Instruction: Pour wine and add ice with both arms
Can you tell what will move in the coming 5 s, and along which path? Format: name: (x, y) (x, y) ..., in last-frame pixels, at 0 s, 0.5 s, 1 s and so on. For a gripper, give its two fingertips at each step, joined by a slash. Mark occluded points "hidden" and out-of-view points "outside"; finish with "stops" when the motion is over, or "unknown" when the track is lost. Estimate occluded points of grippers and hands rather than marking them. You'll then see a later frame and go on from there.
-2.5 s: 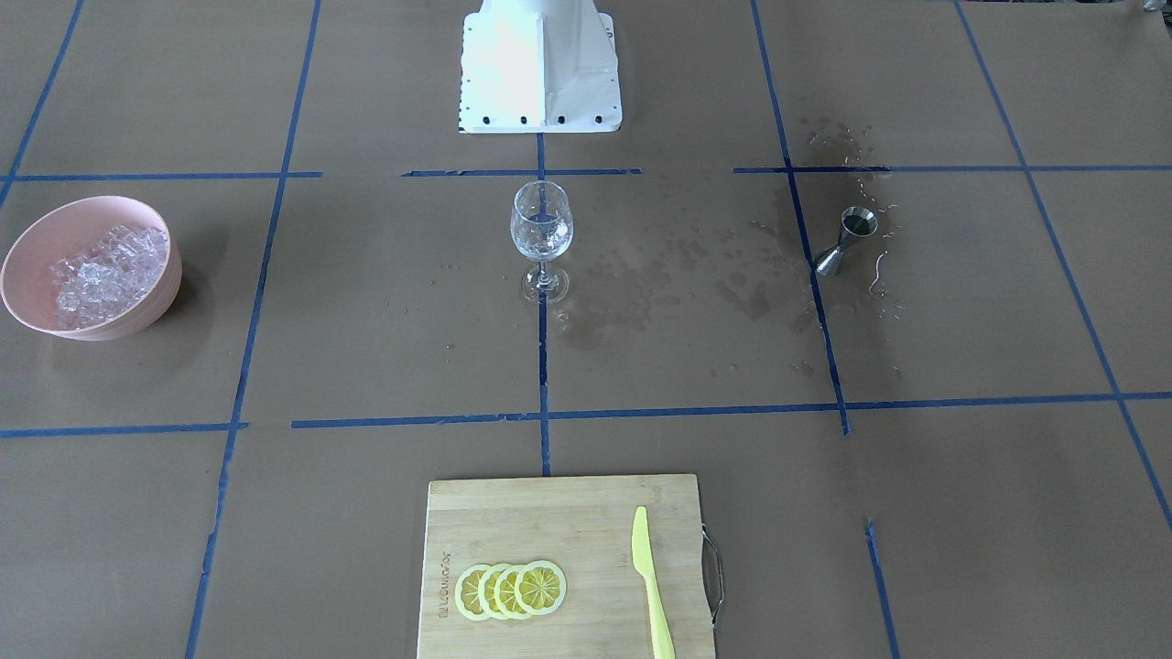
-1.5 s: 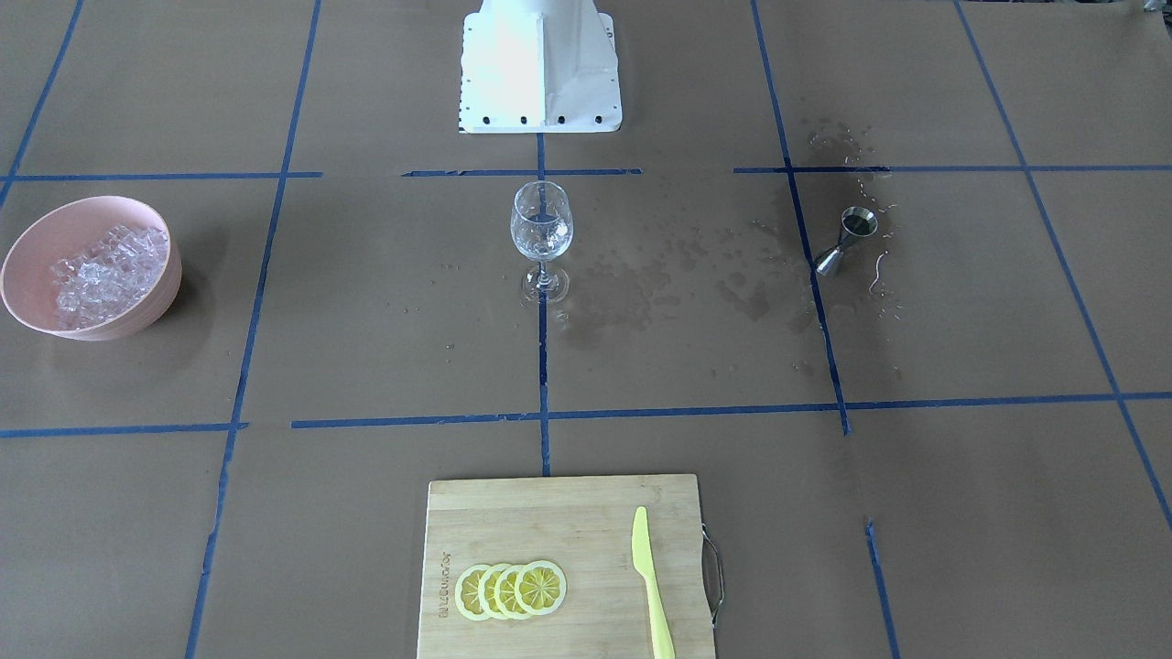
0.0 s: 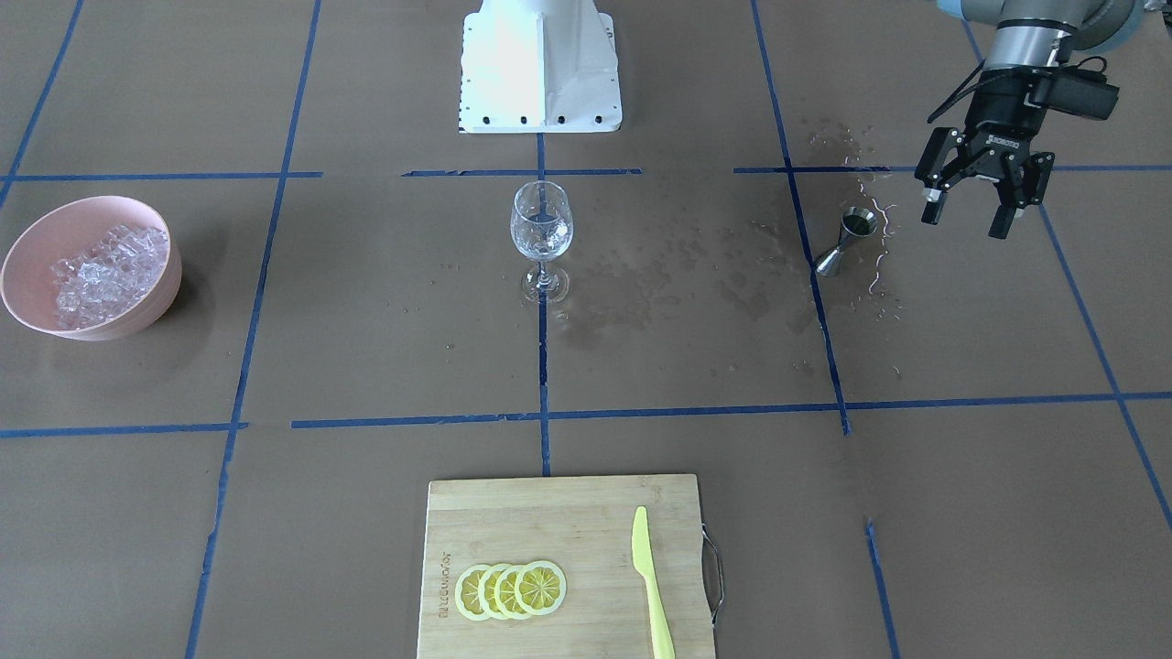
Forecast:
steel jigger: (846, 240) (846, 240) (846, 240) (846, 240) (846, 240) (846, 240) (847, 240) (849, 240) (852, 240) (829, 233) (784, 221)
robot's left gripper: (995, 238)/(933, 225) (944, 221)/(879, 210) (905, 219)/(841, 211) (885, 225)/(824, 217) (874, 241)/(813, 235) (878, 249)/(819, 245) (871, 254)/(824, 251) (859, 257)/(833, 255) (853, 257)/(839, 256) (847, 253)/(833, 252) (796, 245)/(781, 243)

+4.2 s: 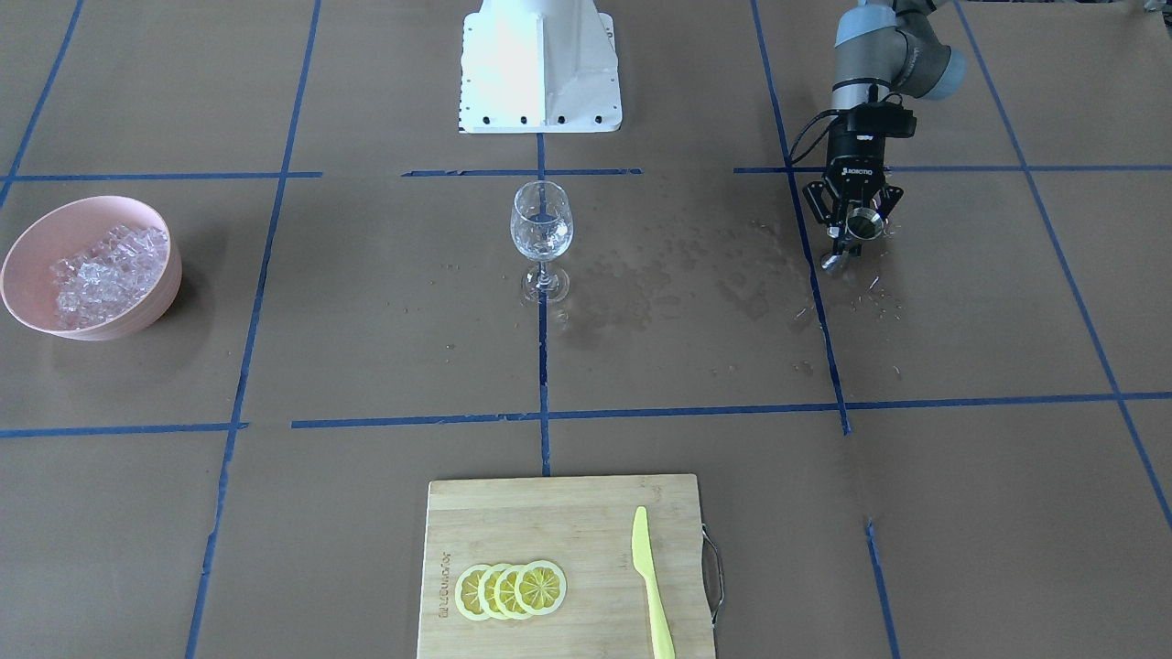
steel jigger: (853, 240) (808, 227) (763, 215) (709, 197) (648, 186) (603, 181) (592, 183) (594, 189) (596, 195) (599, 200) (603, 204)
robot's left gripper: (853, 256)/(839, 255) (825, 248)/(810, 246) (772, 238)/(755, 235) (719, 215)/(702, 213) (647, 203)/(631, 199) (601, 202)/(588, 197) (603, 199)/(591, 195) (602, 209)/(591, 205) (606, 216)/(596, 212) (606, 217)/(598, 213) (610, 221)/(605, 217)

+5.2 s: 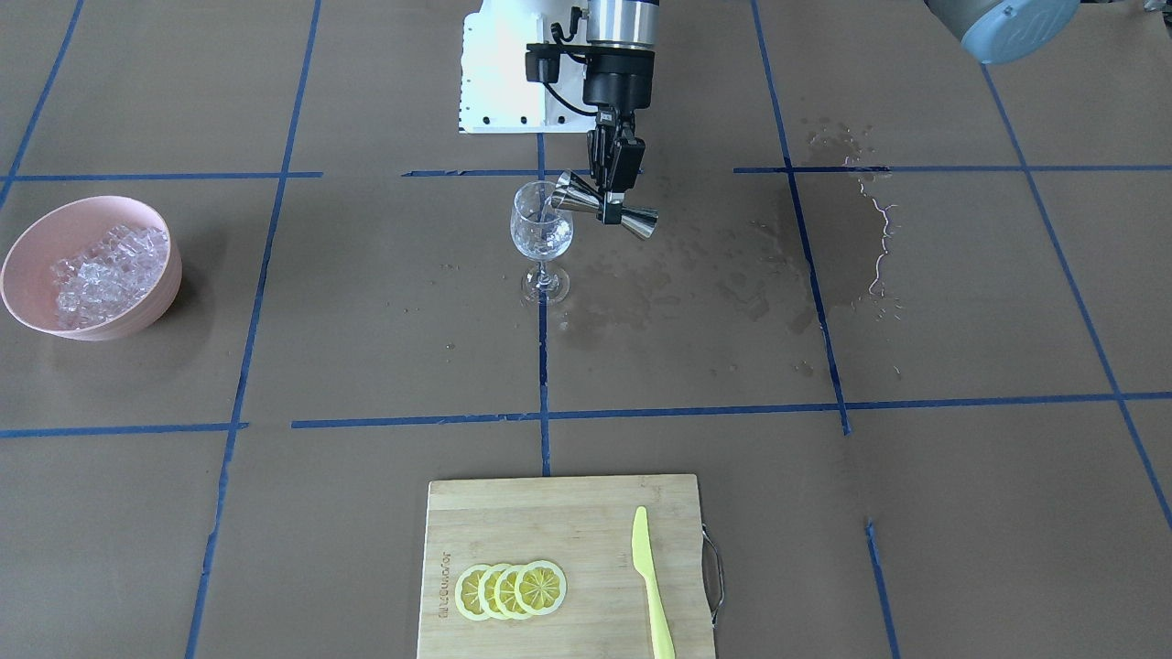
steel jigger: (604, 205) (601, 203) (598, 202) (603, 200) (610, 198) (622, 197) (686, 210) (760, 223) (850, 229) (877, 230) (890, 231)
robot's left gripper: (612, 222)/(607, 218) (609, 220)/(605, 217) (604, 216)/(602, 213) (607, 218)/(604, 215) (609, 220)/(607, 216) (629, 213)/(624, 211) (672, 229)/(662, 226) (770, 241)/(757, 238) (877, 257)/(862, 254) (904, 256)/(889, 253) (884, 246)/(870, 243)

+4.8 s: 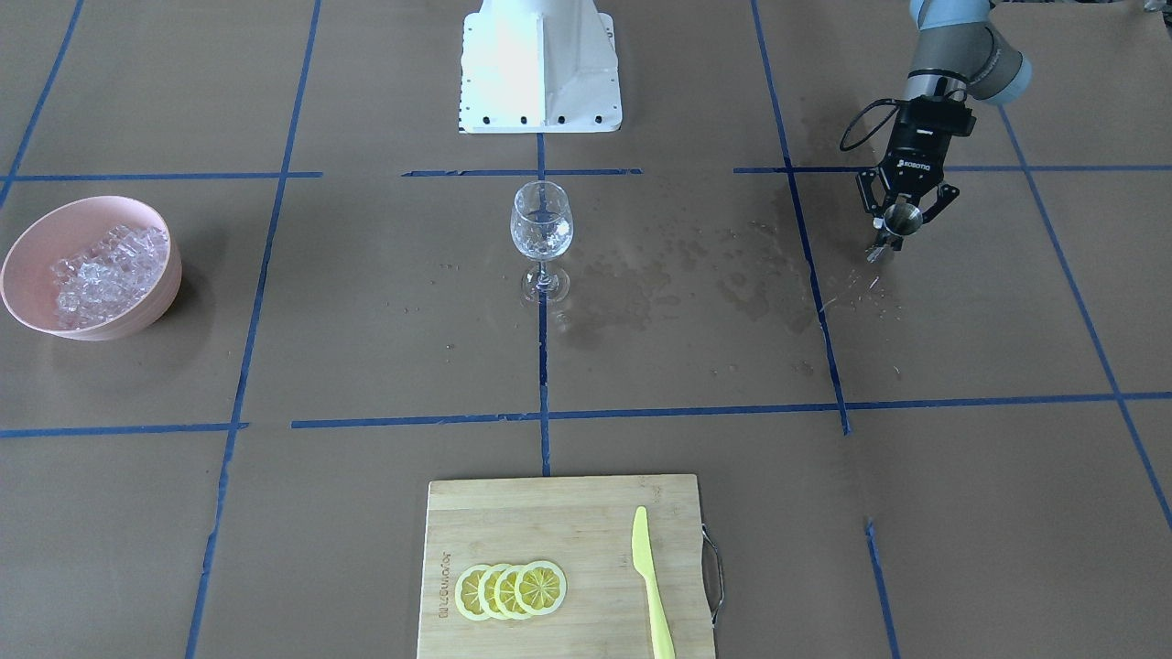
robot's left gripper: (893, 250)/(878, 247) (883, 245)/(869, 242) (880, 249)/(865, 246) (871, 251)/(857, 248) (871, 253)/(857, 250) (870, 253)/(855, 249) (878, 250)/(838, 240) (876, 239)/(818, 222) (904, 216)/(847, 196) (963, 213)/(905, 195) (1011, 221)/(951, 205)

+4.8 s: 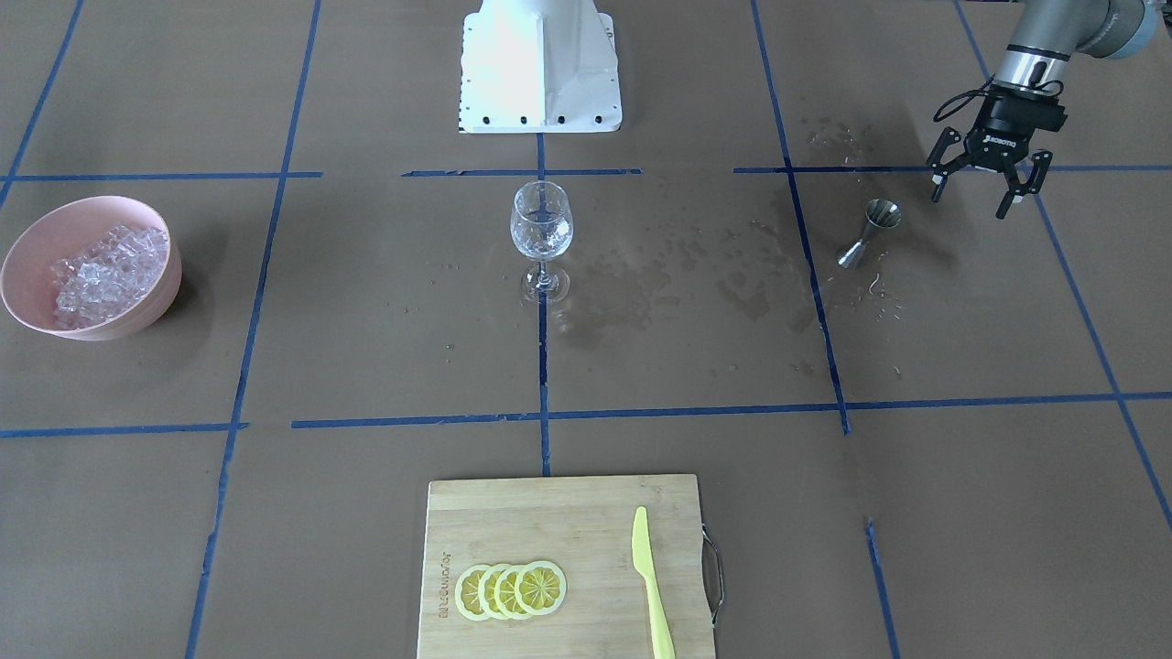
clear ice cube: (92, 269) (92, 269) (92, 269) (92, 269) (92, 269) (92, 269) (92, 269) (103, 257) (173, 232) (324, 211) (476, 189)
robot's left gripper: (994, 218)/(934, 203) (1044, 235)/(982, 216) (1083, 264)/(1020, 243) (1089, 279)/(1026, 257) (1091, 281)/(1027, 258) (1093, 279)/(1029, 257) (1094, 277)/(1030, 255) (1096, 275)/(1031, 251) (1101, 269)/(1038, 245) (1140, 297)/(1068, 275) outside/(1107, 292)
robot's right gripper: outside (27, 238)/outside (110, 248)/(41, 264) (112, 246)/(44, 258) (113, 251)/(55, 261) (119, 260)/(64, 270) (108, 263)/(79, 269) (104, 251)/(89, 255) (172, 228)/(158, 233) (370, 220)/(356, 223) (529, 179)/(513, 181)

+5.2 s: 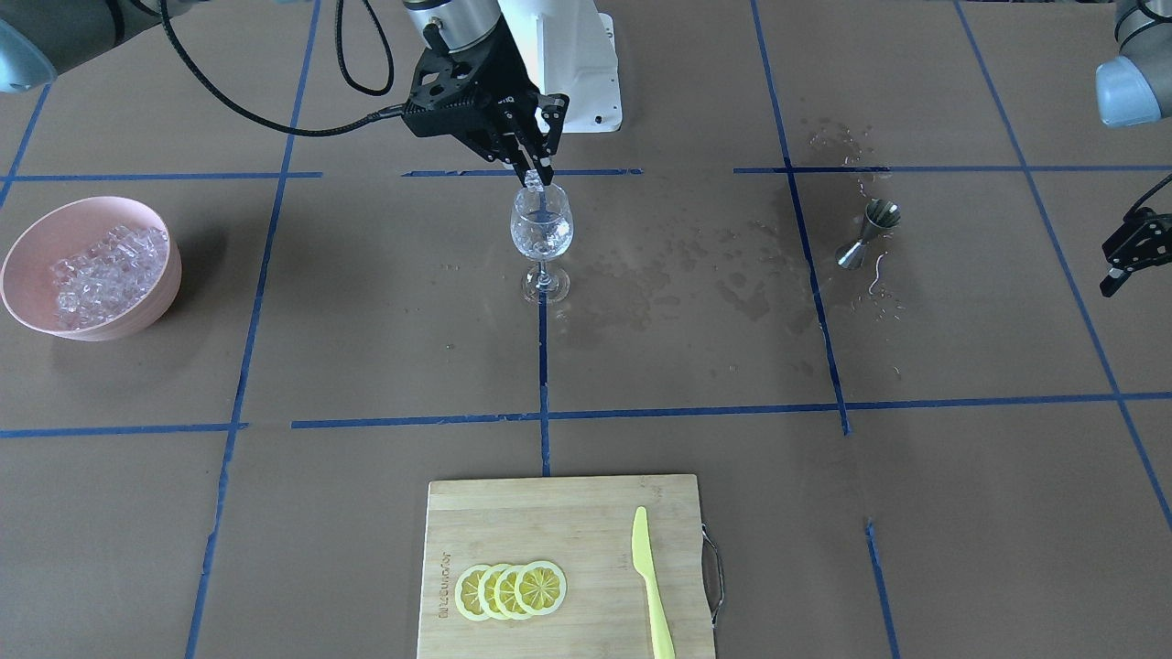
clear ice cube: (533, 181) (537, 194) (541, 217) stops
robot's left gripper: outside/(1109, 292) outside/(1110, 286) outside/(1108, 283) outside/(1126, 262) outside/(1167, 241) outside/(1160, 216) outside/(1149, 207) outside/(1150, 204) outside outside outside
robot's right gripper: (548, 177)/(532, 179) (558, 193)/(541, 195) (559, 187)/(512, 190) (413, 196)/(341, 199) (125, 248)/(36, 254) outside outside outside outside outside outside

